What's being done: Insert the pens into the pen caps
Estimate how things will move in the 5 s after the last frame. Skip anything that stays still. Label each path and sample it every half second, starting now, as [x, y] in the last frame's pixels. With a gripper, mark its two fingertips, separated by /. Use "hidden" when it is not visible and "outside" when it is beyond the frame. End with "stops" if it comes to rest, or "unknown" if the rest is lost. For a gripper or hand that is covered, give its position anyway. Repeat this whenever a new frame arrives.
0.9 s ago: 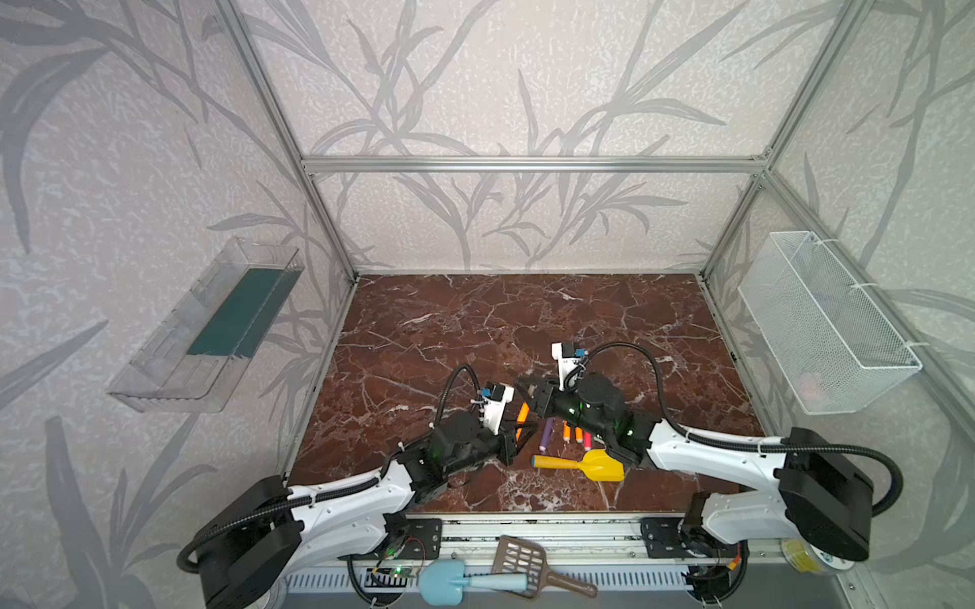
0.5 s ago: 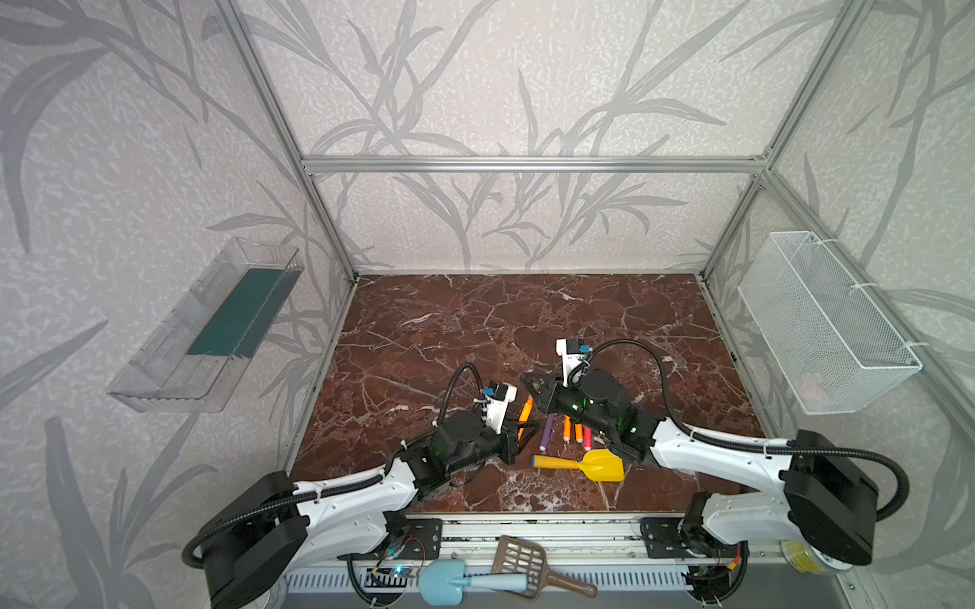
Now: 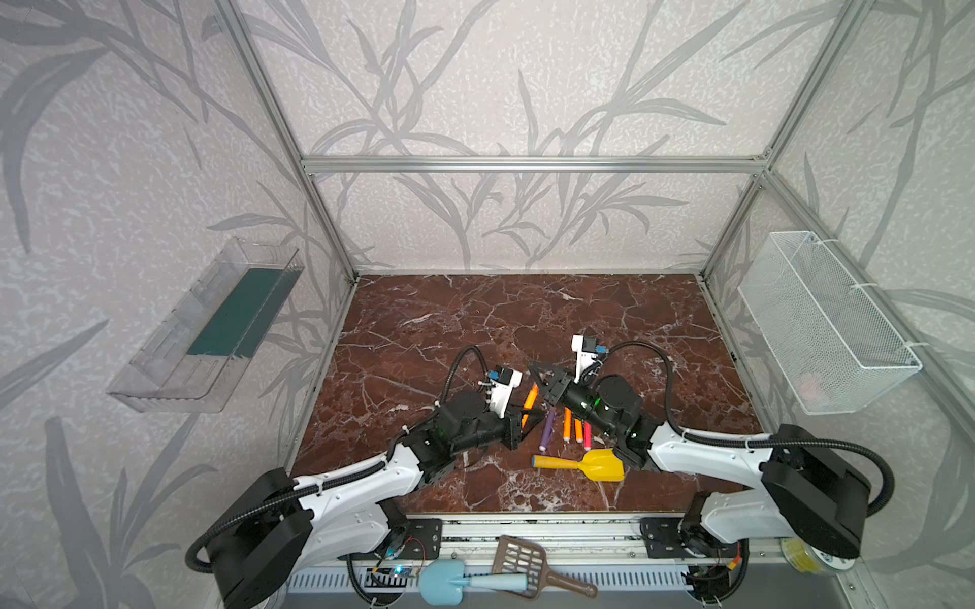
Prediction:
robot's left gripper: [540, 410]/[543, 412] [530, 400]/[533, 402] [531, 404]/[535, 406] [516, 406]/[519, 408] [523, 406]/[527, 409] [529, 402]/[532, 405] [530, 403]/[533, 405] [529, 406]/[534, 411] [481, 380]/[508, 390] [414, 369]/[450, 363] [397, 361]/[434, 352]
robot's right gripper: [527, 367]/[529, 367] [522, 364]/[523, 365] [527, 367]/[528, 367] [511, 374]/[513, 375] [515, 371]/[517, 371] [509, 390]/[515, 389] [508, 388]/[514, 386] [506, 382]/[509, 381] [531, 378]/[535, 378] [507, 384]/[511, 383] [517, 396]/[521, 396]

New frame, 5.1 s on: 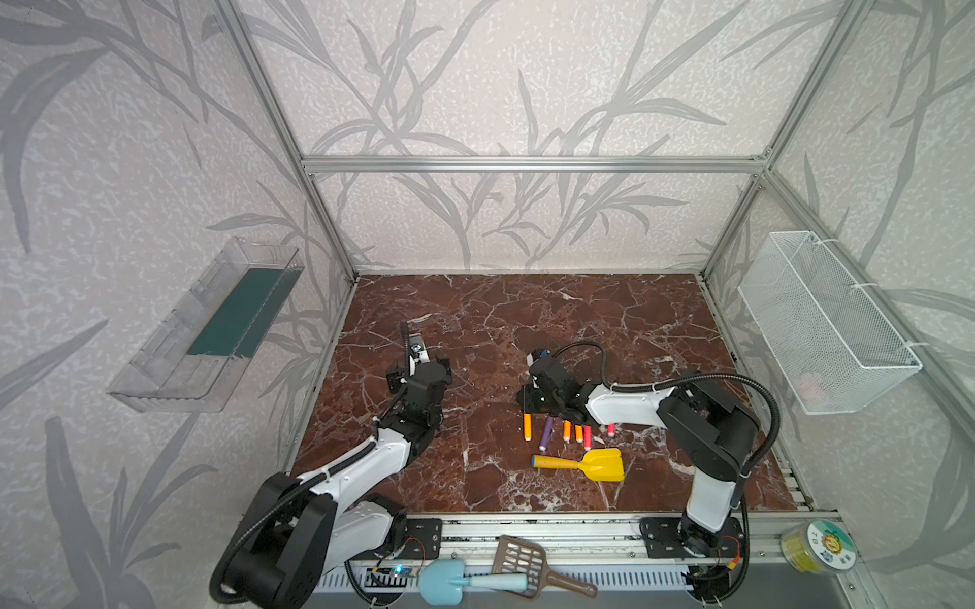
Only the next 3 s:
robot's left gripper: [398, 360]/[435, 353] [373, 343]/[409, 332] [374, 345]/[407, 337] [371, 360]/[405, 351] stops
robot's right gripper: [516, 397]/[523, 397] [534, 372]/[560, 372] [631, 351]/[668, 355] stops

